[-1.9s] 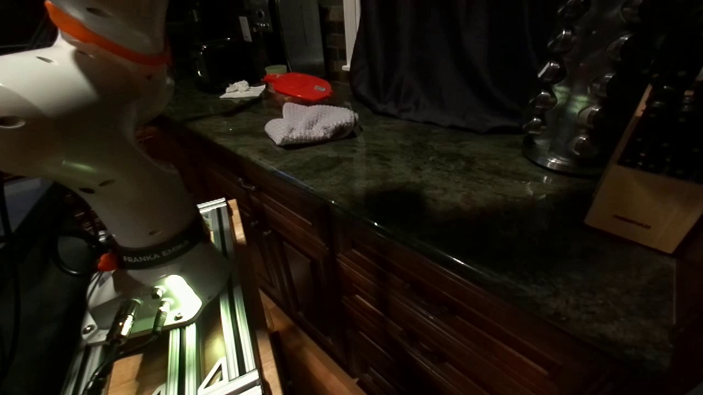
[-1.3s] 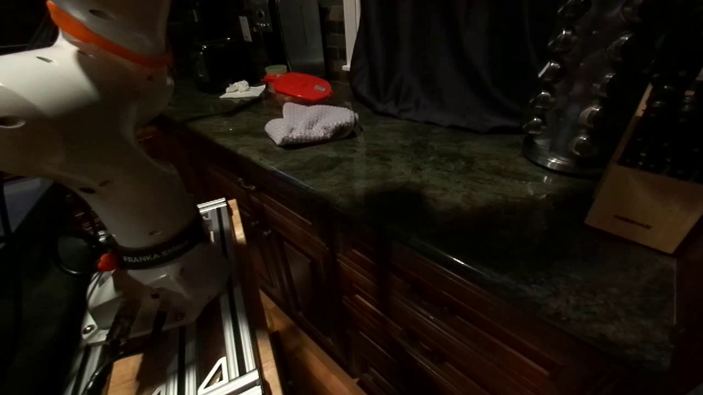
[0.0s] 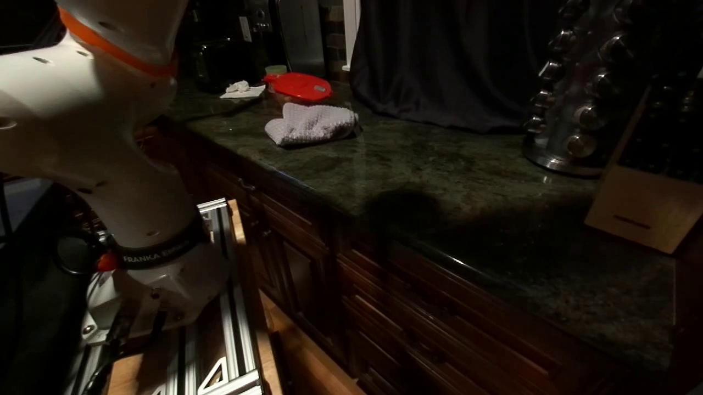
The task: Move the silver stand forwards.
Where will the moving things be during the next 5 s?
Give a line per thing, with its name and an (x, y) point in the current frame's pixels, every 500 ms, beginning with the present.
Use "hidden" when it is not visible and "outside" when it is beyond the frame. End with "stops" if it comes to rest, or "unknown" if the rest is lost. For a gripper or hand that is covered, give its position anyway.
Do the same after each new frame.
silver spice rack stand: (593, 81) (593, 81) (593, 81) (593, 81) (593, 81) (593, 81) (592, 81) (588, 80) (584, 79) (579, 79) (574, 79)

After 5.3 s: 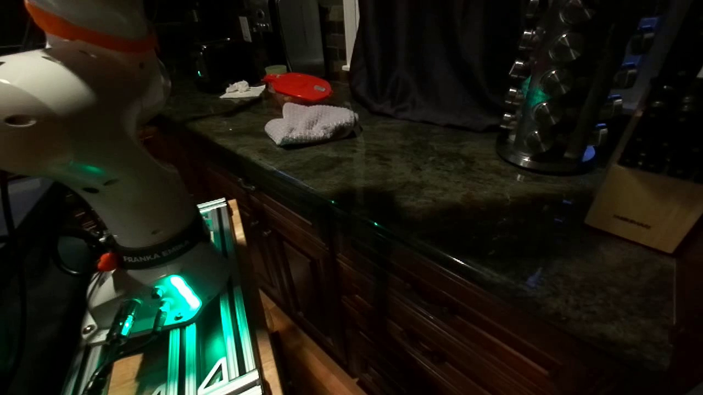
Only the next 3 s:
silver spice rack stand: (571, 79) (569, 80) (565, 81) (559, 83) (557, 84) (565, 84) (568, 84)

